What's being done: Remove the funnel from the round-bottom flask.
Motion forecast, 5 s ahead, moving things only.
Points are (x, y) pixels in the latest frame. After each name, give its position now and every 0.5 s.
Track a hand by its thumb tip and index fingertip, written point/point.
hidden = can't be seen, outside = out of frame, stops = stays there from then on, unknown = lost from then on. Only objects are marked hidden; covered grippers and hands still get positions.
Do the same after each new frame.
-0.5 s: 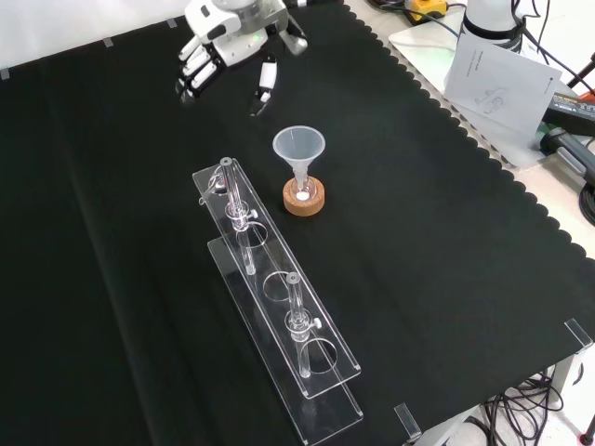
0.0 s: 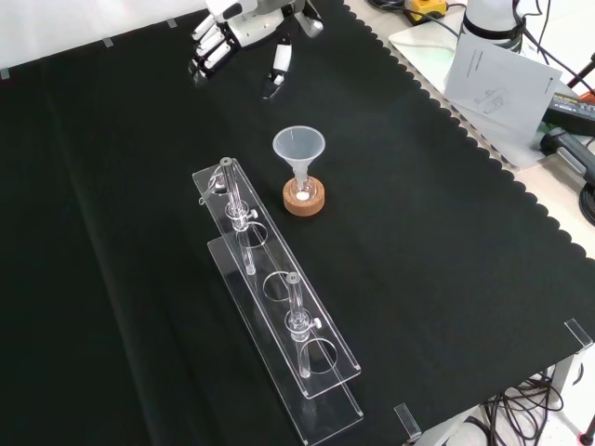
white robot hand: (267, 98)/(199, 85) (294, 89)/(222, 77) (321, 80)/(245, 70) (337, 101)/(256, 95) (348, 122)/(263, 120) (350, 136)/(263, 136) (348, 141)/(264, 142) (345, 149)/(263, 151) (341, 157)/(263, 161) (334, 159)/(264, 165) (328, 156)/(268, 157)

